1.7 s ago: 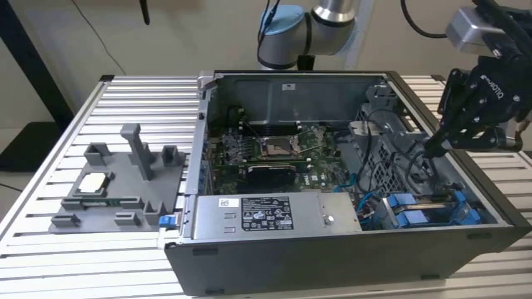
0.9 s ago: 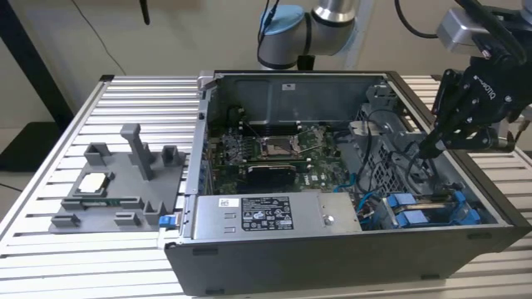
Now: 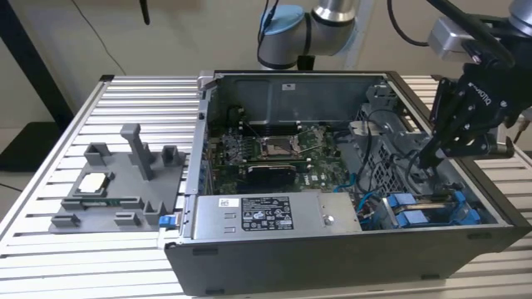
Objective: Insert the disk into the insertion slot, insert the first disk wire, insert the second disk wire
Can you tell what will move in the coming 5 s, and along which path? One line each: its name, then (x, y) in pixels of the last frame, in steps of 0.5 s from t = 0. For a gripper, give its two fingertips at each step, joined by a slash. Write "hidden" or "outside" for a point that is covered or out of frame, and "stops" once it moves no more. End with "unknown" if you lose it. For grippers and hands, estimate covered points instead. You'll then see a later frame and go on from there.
gripper: (427, 159)/(428, 162) (426, 161)/(427, 164) (424, 163)/(426, 166) (424, 165)/(425, 168) (426, 169)/(428, 172) (429, 172)/(431, 176) (433, 174)/(435, 177) (434, 178)/(436, 181) (433, 182)/(435, 185) stops

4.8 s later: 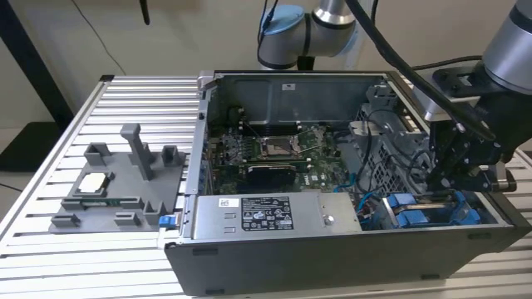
gripper: (435, 184)/(437, 187) (434, 184)/(436, 188) (435, 187)/(437, 190) (434, 188)/(436, 191) (433, 189)/(435, 192) (433, 190)/(434, 193) (431, 192)/(433, 196) (432, 186)/(437, 194) (438, 178)/(443, 186) (443, 171)/(448, 180) (448, 164)/(454, 173)

